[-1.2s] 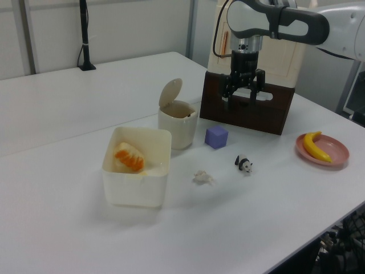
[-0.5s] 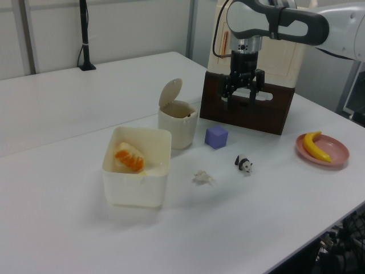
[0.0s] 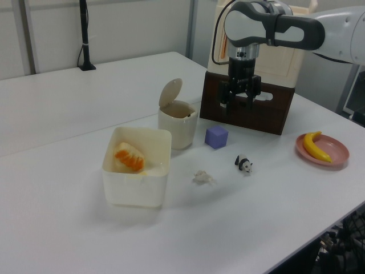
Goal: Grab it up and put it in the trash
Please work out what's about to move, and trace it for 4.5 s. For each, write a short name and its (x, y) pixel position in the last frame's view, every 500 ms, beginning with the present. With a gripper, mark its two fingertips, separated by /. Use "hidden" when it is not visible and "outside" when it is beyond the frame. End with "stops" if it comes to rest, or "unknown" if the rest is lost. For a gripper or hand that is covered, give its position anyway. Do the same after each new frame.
crumpled white paper: (203, 178) (203, 178) (203, 178) (203, 178) (204, 170) (205, 132) (206, 95) hidden hidden hidden
gripper: (248, 109)/(226, 114) (244, 121)/(224, 127) (230, 146)/(213, 155) (213, 170)/(197, 181) (208, 175)/(203, 179) (204, 138)/(202, 139) (203, 104)/(196, 104) (203, 109)/(180, 106) (217, 103)/(193, 104) (247, 102)/(225, 107)

